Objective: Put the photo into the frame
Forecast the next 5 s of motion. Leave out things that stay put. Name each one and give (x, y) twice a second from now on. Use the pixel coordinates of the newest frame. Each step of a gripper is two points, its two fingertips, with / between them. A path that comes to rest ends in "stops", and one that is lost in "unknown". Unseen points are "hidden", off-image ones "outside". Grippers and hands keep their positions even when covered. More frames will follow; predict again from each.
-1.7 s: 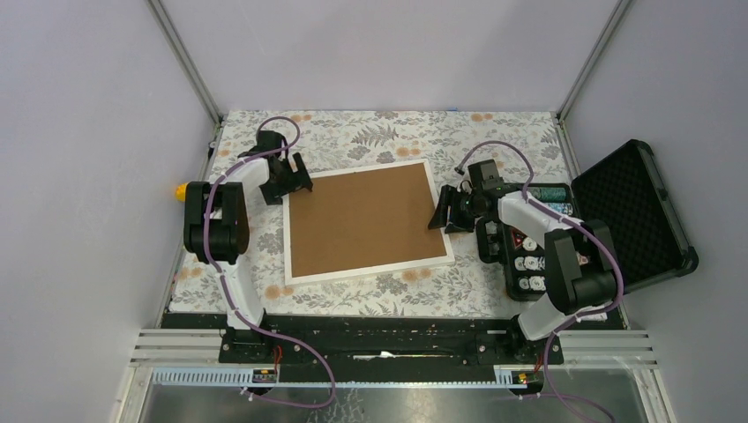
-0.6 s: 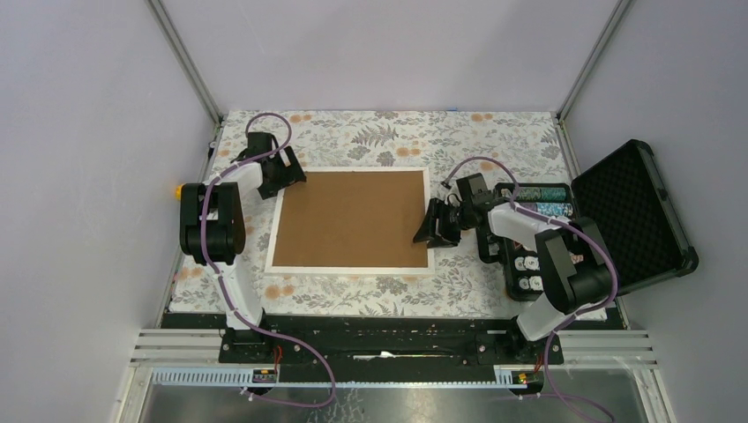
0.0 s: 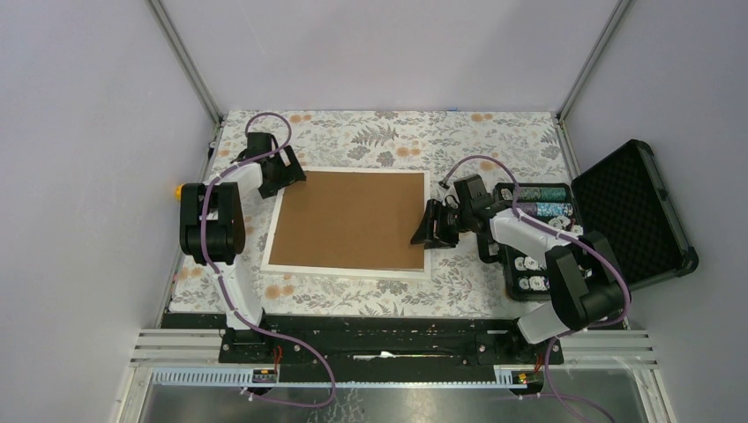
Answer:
white picture frame with brown backing: (349, 221) (362, 228) (365, 229) (363, 227) (361, 222) (354, 219) (354, 219) (354, 219) (355, 219) (361, 219) (368, 219)
robot's left gripper: (281, 193)/(306, 180) (293, 199)/(318, 186) (289, 199)/(314, 184) (298, 198)/(320, 182) (298, 192)/(319, 176) (295, 184)/(315, 169) (294, 184)/(315, 169) (293, 184)/(315, 170) (293, 184)/(315, 170) (286, 200)/(312, 183) (336, 288)/(364, 269)
robot's right gripper: (410, 241)/(422, 245) (402, 240)/(418, 245) (432, 200)/(448, 207) (431, 198)/(444, 204) (426, 195)/(436, 202) (422, 188)/(431, 195) (415, 195)/(430, 200) (412, 203)/(431, 201) (407, 203)/(425, 197) (401, 159)/(428, 158) (404, 161)/(425, 164)

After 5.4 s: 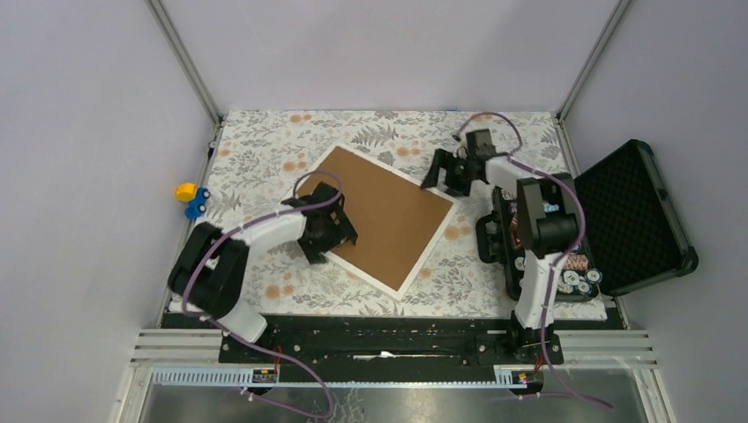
robot's left gripper: (326, 259)/(353, 243) (306, 215)/(332, 200) (304, 227)/(329, 210) (307, 234)/(331, 216) (307, 233)/(331, 216) (308, 232)/(329, 212) (311, 230)/(332, 211) (313, 231)/(334, 212) (313, 232)/(334, 213) (311, 236)/(333, 218) (308, 243)/(331, 226)
robot's right gripper: (420, 188)/(441, 195) (419, 248)/(442, 251) (421, 236)/(440, 238) (422, 249)/(436, 251) (419, 252)/(433, 254) (413, 251)/(427, 255) (396, 243)/(409, 246) (408, 233)/(426, 234) (407, 246)/(424, 247) (411, 229)/(432, 229) (426, 242)/(445, 243)

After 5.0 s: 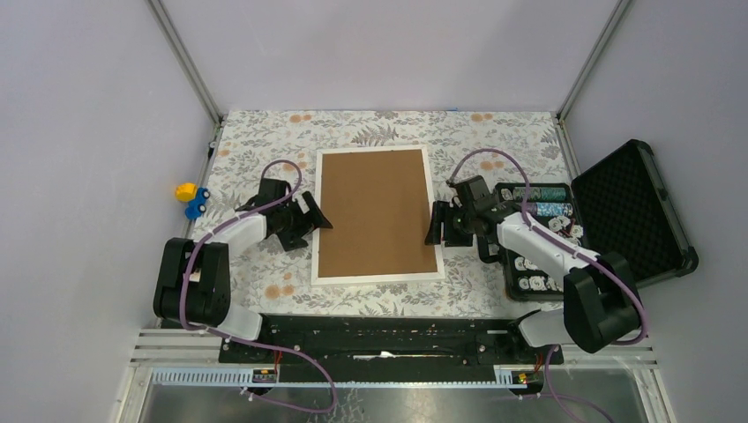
robot's left gripper: (308, 243)/(331, 226) (309, 238)/(333, 223) (308, 204)/(332, 190) (309, 207)/(327, 191) (310, 216)/(329, 197) (307, 207)/(326, 189) (308, 207)/(325, 193) (316, 208)/(330, 197) stops
robot's right gripper: (426, 242)/(444, 243) (419, 229)/(441, 238) (432, 197)/(445, 205) (435, 195)/(442, 200) (431, 204)/(440, 212) (432, 205)/(440, 212) (432, 161)/(440, 170) (427, 162)/(432, 168) (427, 165)/(431, 169) (425, 165)/(430, 169) (420, 164)/(428, 166)

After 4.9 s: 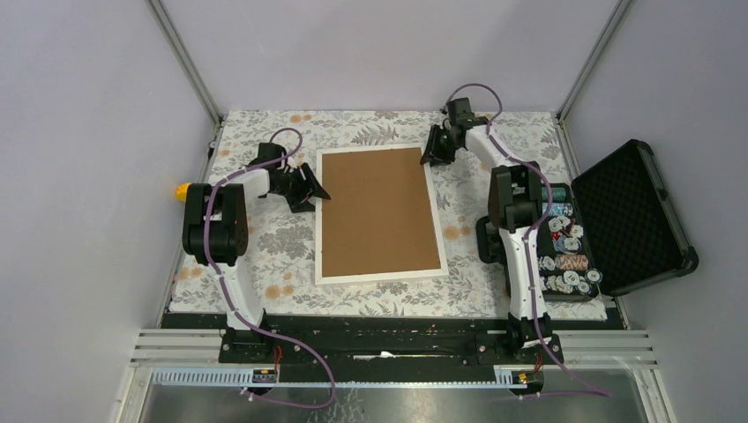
robot's right gripper: (421, 165)/(428, 167) (408, 163)/(427, 163) (438, 169)/(450, 176) (438, 197)/(442, 201) (435, 193)/(441, 198) (431, 197)/(436, 201) (431, 197)/(435, 201) (426, 196)/(432, 198) (424, 196)/(430, 197) (409, 188)/(429, 188) (436, 236)/(448, 240)

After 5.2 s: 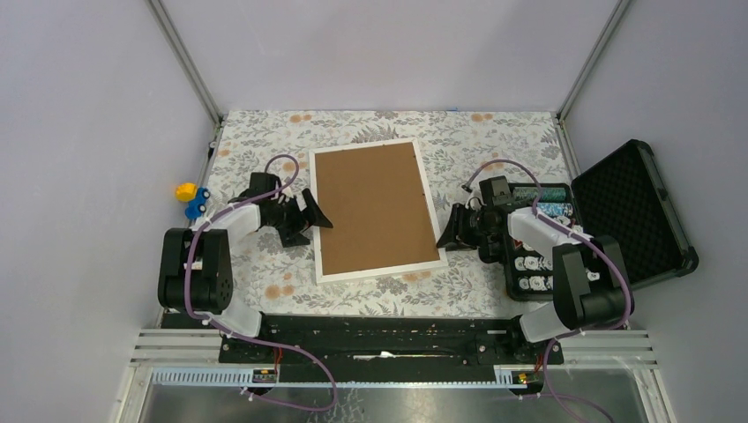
robot's left gripper: (310, 241)/(331, 225) (312, 242)/(334, 228) (313, 242)/(334, 227) (314, 239)/(334, 224) (313, 237)/(334, 222) (312, 247)/(333, 231) (323, 257)/(344, 242) (344, 281)/(370, 269) (308, 216)/(340, 205) (277, 159)/(302, 143) (289, 169)/(313, 157)
robot's right gripper: (438, 245)/(446, 248) (441, 249)/(446, 250) (439, 253)/(444, 254) (434, 253)/(440, 255) (433, 255)/(440, 255) (428, 249)/(450, 248) (396, 208)/(417, 210) (373, 177)/(394, 180) (419, 189)/(447, 195) (429, 243)/(452, 253) (422, 254)/(443, 267)

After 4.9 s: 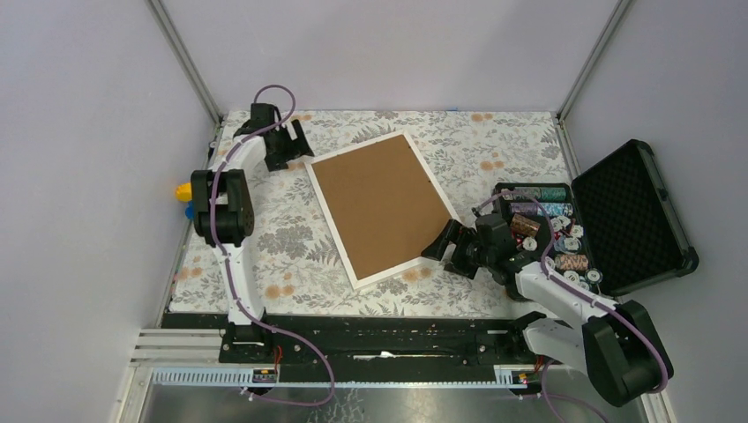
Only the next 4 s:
white picture frame with brown backing: (385, 207) (385, 207) (383, 205) (376, 201) (361, 199) (360, 221) (358, 231) (357, 236) (356, 237)
robot's left gripper: (287, 166)/(311, 154) (294, 172)/(317, 160) (311, 126)/(330, 116) (324, 143)/(343, 133) (285, 189)/(305, 173) (289, 262)/(312, 243) (273, 230)/(294, 208) (279, 221)/(299, 200) (278, 216)/(299, 197)
robot's right gripper: (423, 253)/(443, 266) (416, 243)/(434, 260) (419, 241)/(437, 258) (413, 231)/(433, 247) (409, 202)/(433, 213) (406, 181)/(427, 190) (412, 173)/(429, 182) (418, 203)/(435, 212) (430, 193)/(445, 202)

